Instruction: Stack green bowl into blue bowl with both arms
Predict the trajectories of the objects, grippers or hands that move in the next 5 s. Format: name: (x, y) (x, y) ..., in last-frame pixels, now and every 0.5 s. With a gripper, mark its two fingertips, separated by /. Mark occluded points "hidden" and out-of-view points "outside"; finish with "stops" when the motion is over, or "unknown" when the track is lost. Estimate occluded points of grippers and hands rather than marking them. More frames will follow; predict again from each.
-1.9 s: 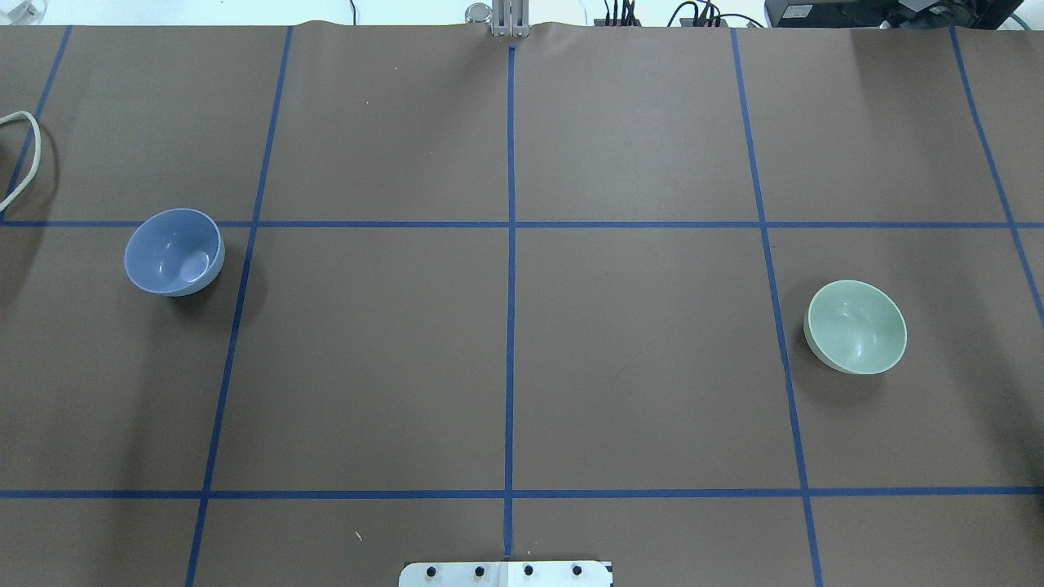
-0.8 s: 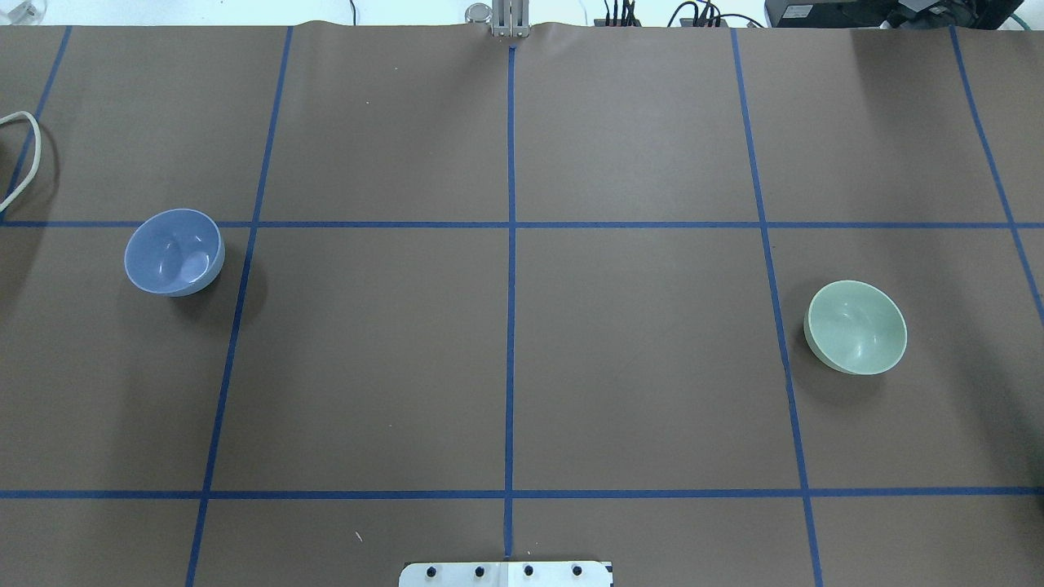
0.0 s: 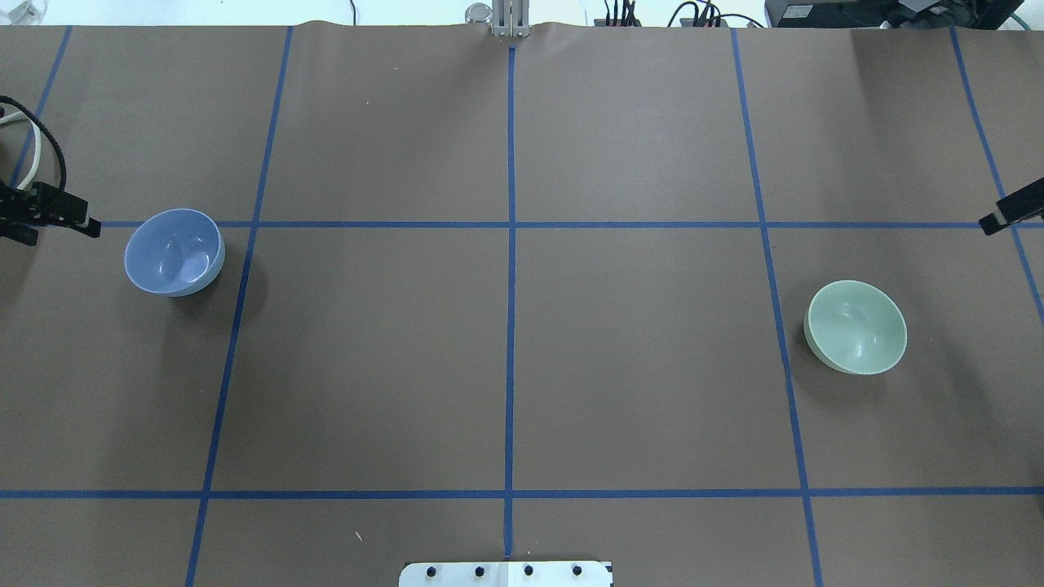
blue bowl: (175, 253) (175, 253) (175, 253) (175, 253) (175, 253) (175, 253) (175, 257) (184, 254) (192, 248) (201, 240) (216, 230)
robot's left gripper: (33, 238)/(93, 231) (52, 232)/(108, 226) (77, 244)/(131, 239) (98, 255)/(145, 252) (108, 262)/(148, 261) (123, 269)/(145, 268) (133, 268)/(140, 268) (144, 262)/(146, 262) (152, 257)/(154, 256) (160, 251)/(162, 250) (178, 243)/(180, 243)
robot's right gripper: (993, 227)/outside (928, 253)/(977, 239) (905, 284)/(952, 271) (879, 308)/(923, 293) (864, 321)/(904, 305) (859, 326)/(895, 310) (863, 324)/(882, 315) (868, 322)/(877, 318) (872, 317)/(876, 315) (872, 315)/(874, 314) (873, 301)/(876, 300)

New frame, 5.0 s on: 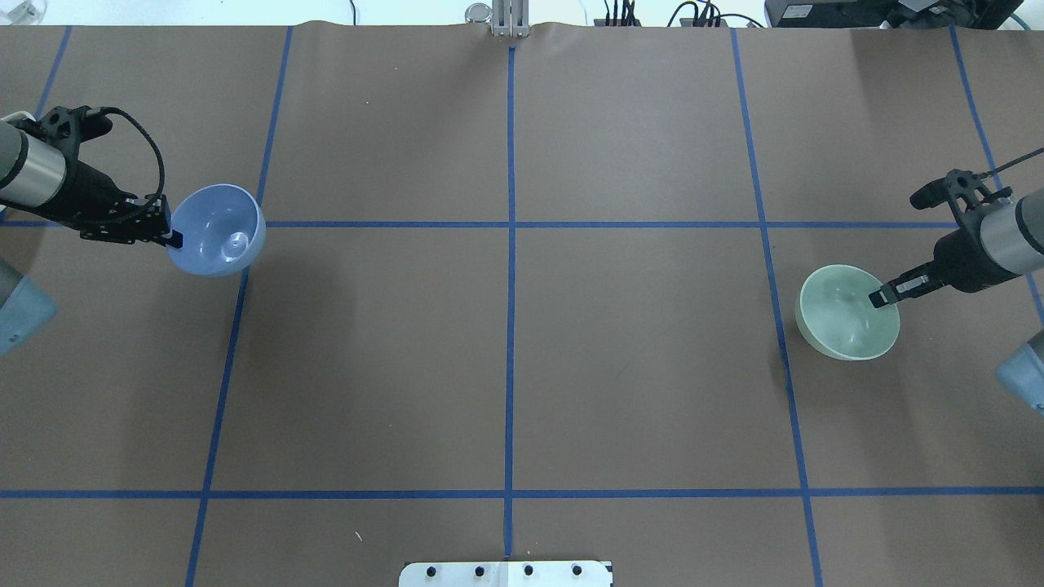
blue bowl: (215, 230) (267, 228) (363, 255) (462, 284) (490, 297) (509, 308) (512, 311) stops
green bowl: (848, 313) (844, 280) (799, 229) (749, 177) (677, 167) (599, 173) (580, 196) (561, 219) (542, 243) (526, 272) (518, 287)
robot's left gripper: (177, 243)/(180, 243) (245, 249)/(247, 248) (332, 269)/(335, 268) (409, 297)/(411, 296) (446, 309)/(449, 309) (462, 322)/(465, 322) (470, 322)/(473, 321) (422, 303)/(471, 293) (360, 266)/(418, 256) (331, 254)/(389, 243) (321, 255)/(379, 245)
robot's right gripper: (873, 302)/(876, 301) (866, 261)/(869, 261) (838, 216)/(840, 215) (787, 177)/(790, 176) (703, 169)/(707, 169) (643, 176)/(646, 176) (628, 187)/(631, 187) (612, 207)/(616, 207) (584, 252)/(587, 251) (571, 275)/(574, 274) (559, 283)/(562, 282)

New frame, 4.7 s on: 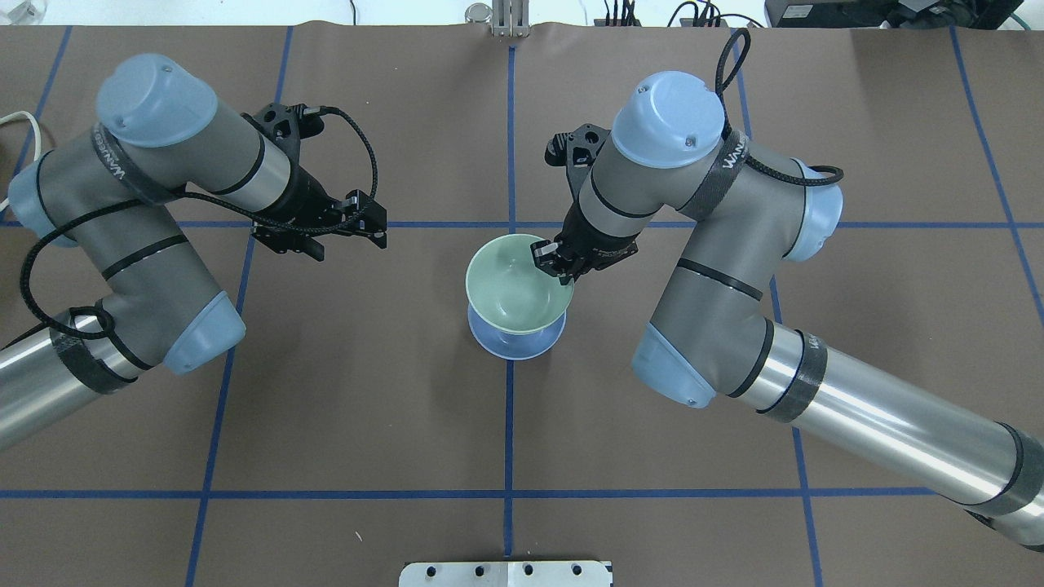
green bowl: (519, 285) (517, 288) (515, 291) (514, 294) (516, 303) stops
robot's left gripper: (325, 254)/(382, 243) (321, 256)/(377, 245) (318, 258)/(375, 248) (317, 259)/(374, 248) (317, 258)/(374, 248) (317, 258)/(374, 248) (294, 232)/(352, 222) (149, 180)/(205, 177) outside/(31, 178) outside outside
robot's right gripper: (565, 280)/(568, 279) (555, 285)/(558, 284) (556, 287)/(559, 286) (557, 289)/(560, 288) (556, 291)/(562, 290) (541, 290)/(578, 283) (552, 223)/(615, 216) (666, 122)/(732, 118) (846, 102)/(919, 98) (973, 183)/outside outside

